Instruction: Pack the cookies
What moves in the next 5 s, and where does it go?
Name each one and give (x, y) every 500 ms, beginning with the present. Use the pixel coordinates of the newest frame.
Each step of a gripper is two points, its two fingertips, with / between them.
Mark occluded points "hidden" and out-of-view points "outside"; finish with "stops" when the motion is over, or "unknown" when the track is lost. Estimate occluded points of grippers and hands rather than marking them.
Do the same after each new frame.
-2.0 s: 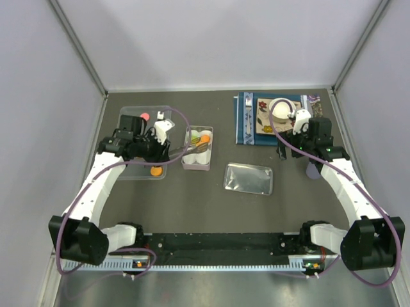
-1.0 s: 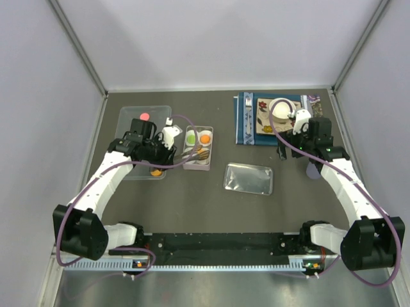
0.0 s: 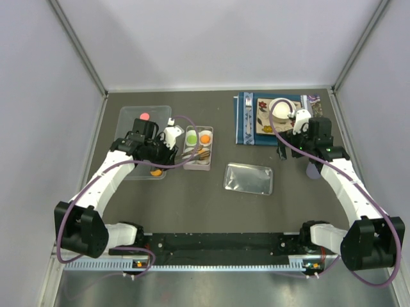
metal tongs: (184, 158) (184, 159) (183, 158) (183, 154) (167, 148) (138, 153) (124, 161) (122, 164) stops
robot's left gripper: (171, 162)/(175, 166) (170, 161)/(175, 167) (170, 160)/(175, 166) (169, 159)/(175, 164) (158, 155)/(164, 160) (126, 161)/(134, 164) (110, 169)/(118, 172) stops

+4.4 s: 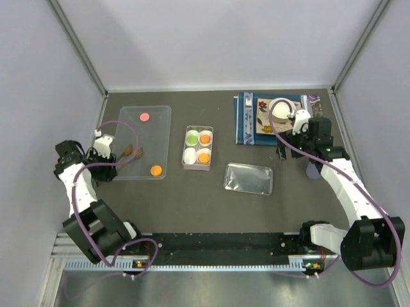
metal tongs: (120, 164) (120, 164) (121, 164) (122, 165) (124, 166) (130, 165) (137, 155) (152, 154) (166, 155) (168, 157) (168, 159)
orange swirl cookie: (133, 152) (134, 152) (134, 152) (136, 153) (140, 154) (146, 154) (154, 145) (169, 145) (184, 145) (186, 148) (188, 151)
robot's left gripper: (109, 171)/(117, 174) (110, 171)/(117, 174) (111, 174)/(118, 176) (111, 174)/(117, 177) (115, 176)/(120, 178) (118, 173)/(123, 175) (125, 166)/(130, 168) (144, 165)/(149, 168) (152, 163)/(157, 166) (155, 162)/(160, 166) (157, 165)/(161, 169)

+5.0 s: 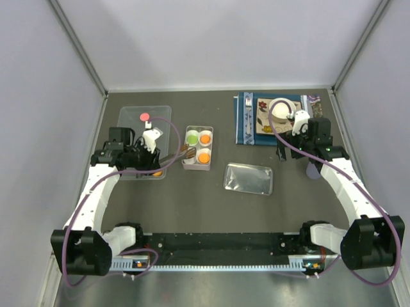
metal tongs: (168, 159) (168, 159) (168, 159) (168, 159) (168, 158) (168, 157) (166, 152) (149, 150) (128, 151) (124, 157) (124, 162)
robot's left gripper: (157, 165)/(161, 169) (156, 164)/(161, 168) (156, 164)/(161, 168) (156, 164)/(161, 168) (155, 163)/(162, 168) (155, 163)/(161, 168) (154, 159)/(160, 163) (139, 154)/(145, 157) (120, 159)/(126, 161) (115, 168)/(122, 169) (117, 178)/(125, 180)

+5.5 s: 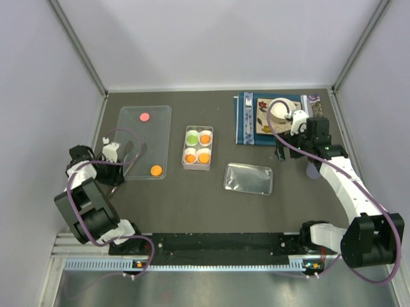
tin lid with blue bunny top and silver underside: (249, 178) (249, 178) (249, 178) (249, 178) (249, 178) (249, 178) (256, 188) (252, 184) (244, 155) (242, 152) (240, 152)
robot's left gripper: (116, 178)/(124, 181) (114, 178)/(125, 180) (111, 170)/(123, 174) (121, 165)/(133, 170) (131, 163)/(142, 168) (130, 162)/(142, 167) (131, 163)/(142, 168) (157, 164)/(165, 173) (184, 152)/(190, 163) (207, 140)/(211, 151) (211, 133)/(215, 145)
robot's right gripper: (276, 152)/(297, 145) (276, 153)/(297, 145) (276, 153)/(297, 145) (276, 161)/(293, 155) (272, 170)/(286, 166) (270, 175)/(279, 171) (273, 171)/(273, 171) (270, 167)/(270, 167) (263, 134)/(263, 134) (260, 127)/(260, 127) (261, 123)/(261, 123)

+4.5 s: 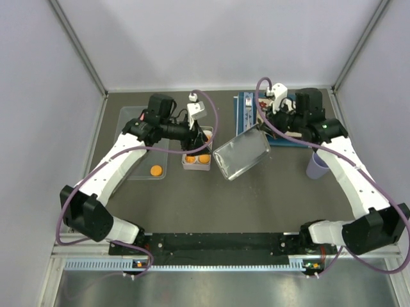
tin lid with blue bunny top and silver underside: (242, 152) (240, 153) (239, 153) (237, 151) (237, 152) (234, 150) (227, 141) (219, 124) (219, 120) (218, 120) (222, 115)
robot's left gripper: (208, 140)/(211, 151) (212, 132)/(215, 144) (221, 134)/(225, 145) (222, 137)/(227, 148) (222, 140)/(226, 150) (225, 149)/(226, 150) (220, 147)/(220, 148) (205, 124)/(205, 125) (208, 125)/(208, 126) (207, 127)/(207, 128) (199, 126)/(206, 136)
robot's right gripper: (260, 127)/(260, 127) (261, 123)/(261, 123) (256, 127)/(256, 126) (256, 125)/(256, 125) (258, 127)/(258, 127) (257, 127)/(257, 126) (249, 130)/(265, 118) (240, 134)/(255, 123) (225, 130)/(235, 120) (223, 130)/(226, 126) (225, 129)/(225, 128)

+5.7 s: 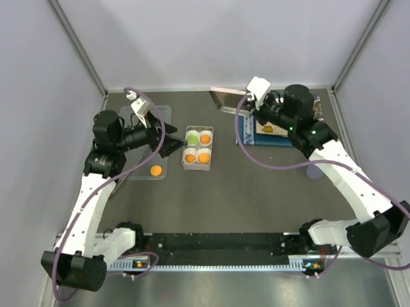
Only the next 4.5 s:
tin lid with blue bunny top and silver underside: (233, 102) (228, 117) (220, 139) (209, 132) (200, 135) (194, 133) (193, 131) (189, 127) (183, 118) (181, 113)
robot's left gripper: (178, 129)/(187, 141) (177, 131)/(184, 138) (181, 135)/(185, 137) (183, 138)/(186, 137) (187, 139)/(189, 138) (189, 138)/(191, 138) (189, 136)/(189, 136) (188, 135)/(189, 134) (180, 124)/(180, 123) (181, 115)/(181, 115)
robot's right gripper: (245, 105)/(246, 104) (250, 111)/(250, 109) (234, 129)/(234, 128) (223, 124)/(223, 123) (213, 127)/(213, 127) (207, 126)/(207, 125) (206, 126)/(206, 125) (205, 130)/(207, 123) (214, 125)/(217, 111) (225, 117)/(235, 104)

